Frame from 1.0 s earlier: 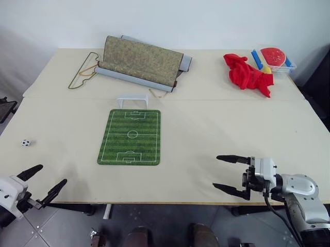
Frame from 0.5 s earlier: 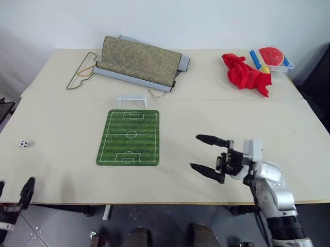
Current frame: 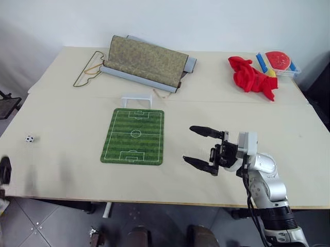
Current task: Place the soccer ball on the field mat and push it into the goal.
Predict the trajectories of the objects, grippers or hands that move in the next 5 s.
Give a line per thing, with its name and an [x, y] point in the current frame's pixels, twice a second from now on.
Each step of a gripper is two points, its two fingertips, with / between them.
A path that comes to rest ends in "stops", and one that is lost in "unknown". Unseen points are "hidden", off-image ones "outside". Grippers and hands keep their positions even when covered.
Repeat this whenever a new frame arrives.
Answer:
small black-and-white soccer ball: [30, 139] hidden [17, 147] [26, 128] [120, 155] [126, 156] [128, 155] [129, 155] [128, 156] [131, 154] [132, 149]
left gripper: [0, 161]/[6, 157] [0, 138]/[25, 132] [14, 146]/[26, 142] [27, 121]/[37, 123] [125, 150]/[127, 159] [132, 151]/[133, 162] [134, 149]/[135, 165] [134, 145]/[136, 165] [106, 161]/[110, 177] [121, 175]/[122, 178] [136, 156]/[137, 159]
right gripper: [189, 128]/[183, 157] [188, 130]/[181, 158] [189, 130]/[180, 157] [199, 130]/[190, 157] [210, 150]/[208, 181] [207, 151]/[204, 181] [204, 149]/[199, 179] [202, 148]/[195, 178] [202, 148]/[197, 178] [208, 144]/[202, 173] [211, 142]/[203, 168]

